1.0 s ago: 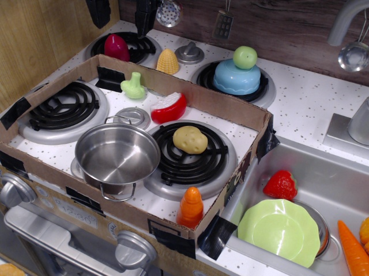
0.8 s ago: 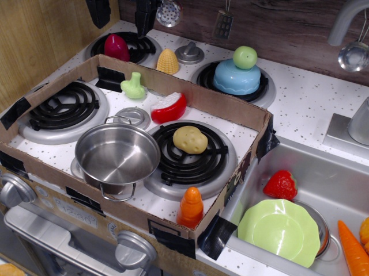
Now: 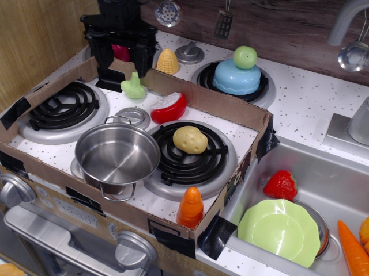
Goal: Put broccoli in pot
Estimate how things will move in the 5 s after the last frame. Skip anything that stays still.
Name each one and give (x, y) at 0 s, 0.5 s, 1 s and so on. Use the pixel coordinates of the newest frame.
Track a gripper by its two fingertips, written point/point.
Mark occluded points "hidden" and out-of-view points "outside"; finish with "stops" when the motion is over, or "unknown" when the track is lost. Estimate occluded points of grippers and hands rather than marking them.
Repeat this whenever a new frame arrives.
green toy broccoli: (133, 87) (133, 87) (133, 87) (133, 87) (132, 86) (134, 84) (131, 61) (109, 68) (123, 93) (120, 124) (122, 152)
black robot gripper: (105, 67)/(142, 75) (107, 68)/(139, 78) (112, 75)/(141, 84) (118, 81)/(147, 89) (122, 82)/(136, 87) (127, 81)/(140, 85) (123, 56)/(138, 60) (100, 63)/(117, 67) (113, 89)/(132, 93) (106, 116)/(130, 120) (90, 122)/(134, 129)

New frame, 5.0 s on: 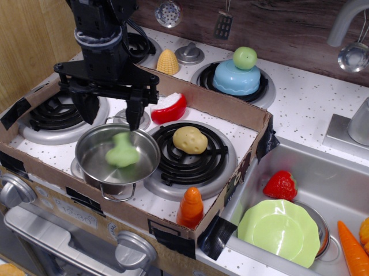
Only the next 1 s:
green toy broccoli: (122, 152) (133, 157) (131, 158)

